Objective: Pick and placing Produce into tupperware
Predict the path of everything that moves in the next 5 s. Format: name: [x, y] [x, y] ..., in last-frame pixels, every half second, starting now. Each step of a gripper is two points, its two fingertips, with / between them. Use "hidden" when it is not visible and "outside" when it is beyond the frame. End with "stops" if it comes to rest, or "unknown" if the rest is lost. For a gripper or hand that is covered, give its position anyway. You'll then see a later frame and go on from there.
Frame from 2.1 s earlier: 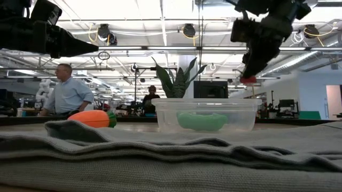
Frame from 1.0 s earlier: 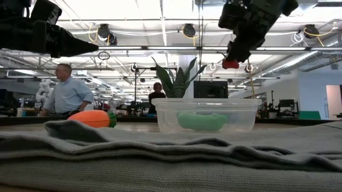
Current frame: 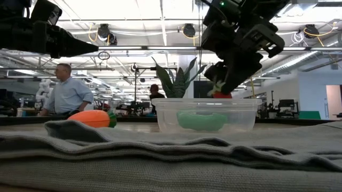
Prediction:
red toy strawberry: [221, 92] [229, 113] [228, 122] stops
green toy vegetable: [202, 121] [201, 121] [194, 122] stops
robot's right gripper: [224, 91]/[218, 94] [229, 109]/[222, 111] [228, 109]/[220, 111] [225, 96]/[218, 100] [216, 67]/[215, 68] [212, 35]/[212, 35] [232, 31]/[232, 31] [252, 35]/[252, 35] [253, 44]/[253, 44] [257, 44]/[257, 44] [257, 49]/[257, 49]

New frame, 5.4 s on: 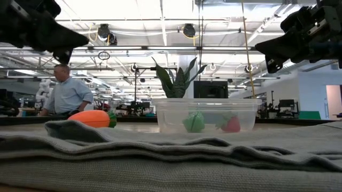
orange toy carrot: [92, 119] [92, 119] [92, 119] [92, 119] [92, 119] [92, 119] [92, 119] [92, 119] [92, 119] [94, 120] [99, 117]
robot's left gripper: [88, 40]/[86, 38] [92, 13]/[91, 11] [101, 36]/[101, 34] [86, 87]/[85, 85] [94, 91]/[95, 82] [94, 101]/[99, 84] [88, 109]/[95, 96] [89, 124]/[96, 113] [93, 136]/[100, 127] [94, 136]/[100, 130] [99, 133]/[101, 130]

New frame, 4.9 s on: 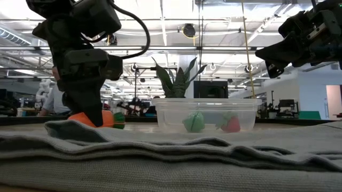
orange toy carrot: [96, 120] [114, 99] [124, 60] [134, 22] [158, 39] [190, 59] [187, 83] [186, 96] [185, 100] [185, 102] [186, 105]
robot's left gripper: [97, 134]/[100, 131] [115, 111]/[118, 106] [141, 52]/[138, 43] [139, 30]/[136, 22] [161, 44]/[162, 36] [196, 65]/[197, 58] [186, 87]/[186, 82] [189, 106]/[190, 103] [188, 108]/[187, 106] [189, 110]/[186, 109] [191, 108]/[189, 106]

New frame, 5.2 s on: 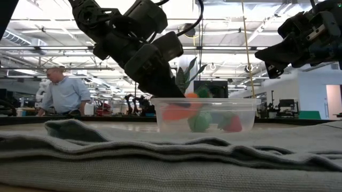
orange toy carrot: [186, 106] [186, 111] [186, 117] stops
green toy vegetable: [199, 122] [206, 123] [213, 123] stops
robot's left gripper: [191, 108]/[189, 106] [192, 106]/[190, 103] [185, 56]/[180, 54] [151, 15]/[151, 15] [125, 10]/[125, 10] [108, 30]/[108, 30] [90, 30]/[90, 30] [87, 34]/[87, 34] [83, 37]/[83, 37] [77, 40]/[77, 40] [77, 40]/[77, 40]
robot's right gripper: [257, 57]/[257, 57] [257, 58]/[257, 58] [257, 57]/[257, 57] [256, 48]/[256, 48] [256, 42]/[256, 42] [257, 39]/[257, 39] [259, 34]/[259, 34] [259, 36]/[259, 36] stops

